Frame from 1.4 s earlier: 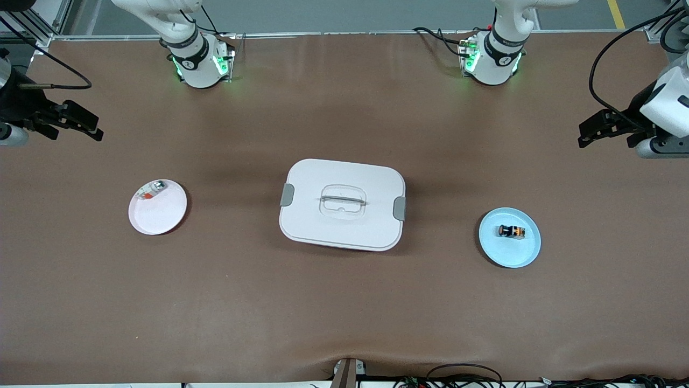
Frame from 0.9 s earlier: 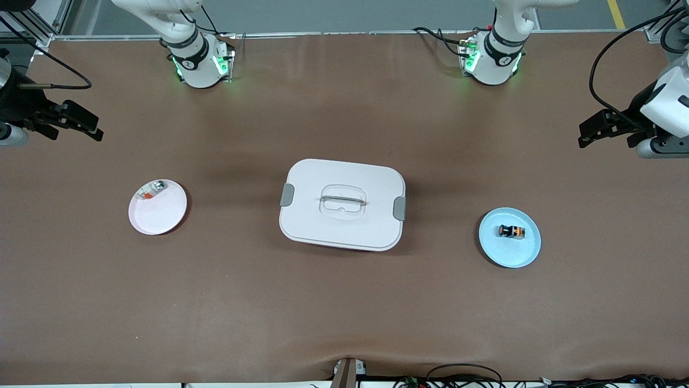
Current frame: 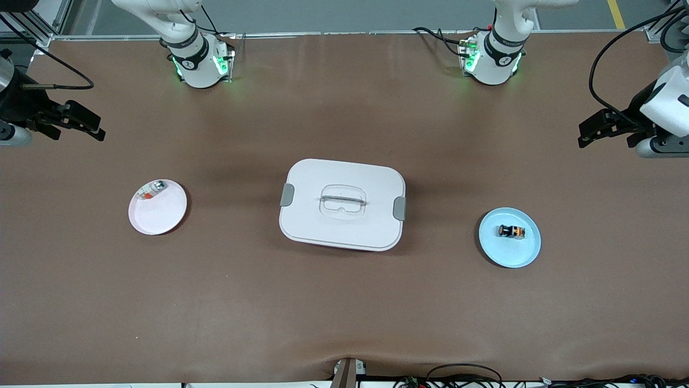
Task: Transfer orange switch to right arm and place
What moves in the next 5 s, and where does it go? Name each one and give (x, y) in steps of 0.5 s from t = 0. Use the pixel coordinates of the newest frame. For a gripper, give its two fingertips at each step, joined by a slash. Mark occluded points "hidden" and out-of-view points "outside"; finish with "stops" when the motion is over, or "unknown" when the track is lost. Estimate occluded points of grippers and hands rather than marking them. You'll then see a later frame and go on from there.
robot's left gripper: (581, 144)/(626, 144) (577, 148)/(621, 148) (561, 173)/(602, 173) (544, 201)/(581, 203) (526, 217)/(560, 224) (516, 223)/(547, 231) (507, 226)/(537, 233) (502, 226)/(531, 233) (499, 229)/(527, 237) (497, 229)/(525, 237) (500, 231)/(521, 236)

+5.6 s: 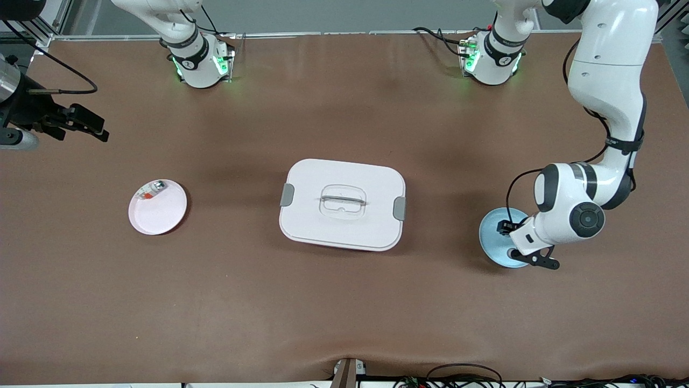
orange and black switch: (511, 231) (521, 220) (519, 210) (494, 201) (457, 188) (415, 175) (364, 168) (321, 149) (296, 148) stops
robot's left gripper: (502, 231)/(524, 237) (514, 221)/(537, 225) (518, 210)/(542, 207) (493, 207)/(514, 197) (449, 196)/(465, 176) (414, 193)/(424, 167) (360, 192)/(363, 163) (317, 171)/(320, 144) (293, 169)/(296, 144) stops
robot's right gripper: (66, 136)/(106, 138) (61, 140)/(102, 142) (58, 141)/(99, 143) (54, 141)/(96, 143) (53, 142)/(95, 144) (61, 151)/(102, 154) (68, 164)/(108, 165) (94, 172)/(130, 173) (156, 169)/(183, 165) (194, 172)/(213, 170) (245, 170)/(265, 166)

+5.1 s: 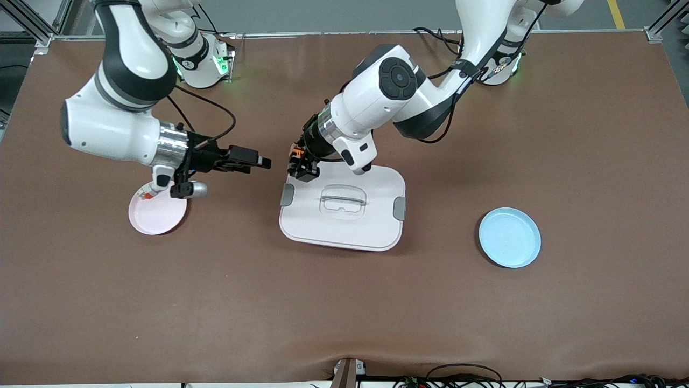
orange and black switch: (295, 153) (295, 153) (295, 153) (295, 153) (295, 153) (295, 154) (295, 155) (295, 159) (293, 165) (266, 174) (229, 183)
robot's left gripper: (293, 174)/(296, 149) (293, 174)/(296, 149) (293, 174)/(296, 149) (292, 174)/(296, 149) (292, 174)/(296, 149) (292, 174)/(295, 149) (292, 175)/(295, 150) (292, 176)/(296, 149) (295, 181)/(299, 147) (302, 189)/(306, 156) (333, 210)/(335, 177)
robot's right gripper: (251, 169)/(270, 164) (270, 163)/(290, 155) (279, 160)/(295, 146) (287, 159)/(304, 145) (288, 159)/(304, 146) (295, 157)/(303, 151) (295, 158)/(303, 151) (295, 158)/(303, 151) (295, 160)/(303, 153) (267, 173)/(277, 164) (217, 185)/(226, 173)

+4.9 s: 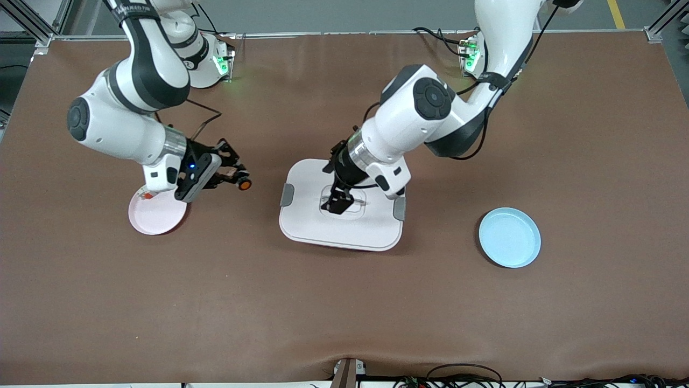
orange and black switch: (242, 180) (199, 190) (175, 198) (170, 202) (165, 206) stops
robot's left gripper: (323, 207)/(324, 172) (369, 211)/(375, 180) (430, 217)/(449, 196) (471, 212)/(501, 203) (519, 212)/(555, 212) (566, 204)/(605, 201) (584, 204)/(624, 200) (587, 203)/(628, 199) (584, 202)/(627, 198) (586, 188)/(629, 184) (591, 163)/(635, 160)
robot's right gripper: (235, 179)/(244, 168) (185, 192)/(193, 180) (160, 204)/(164, 190) (151, 214)/(154, 201) (147, 215)/(151, 203) (150, 215)/(154, 203) (151, 213)/(154, 202) (152, 213)/(155, 201) (153, 213)/(156, 202) (149, 220)/(156, 195) (142, 217)/(150, 190)

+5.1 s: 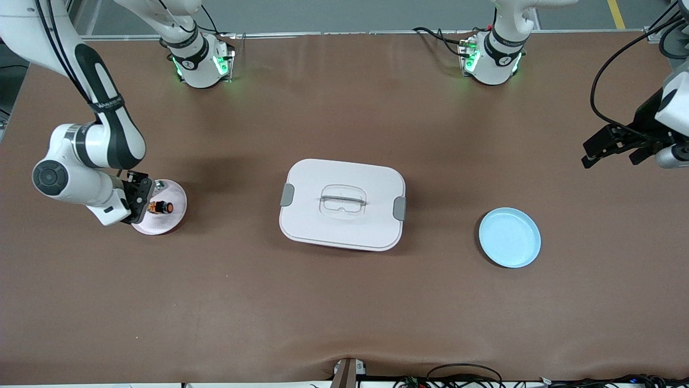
robot's right gripper: (137, 213)/(147, 186) (125, 192)/(145, 170) (111, 179)/(140, 164) (91, 167)/(126, 161) (78, 162)/(117, 159) (64, 152)/(105, 156) (61, 149)/(102, 154) (62, 143)/(103, 147) (62, 143)/(102, 151) (61, 142)/(100, 150) (68, 136)/(105, 144)

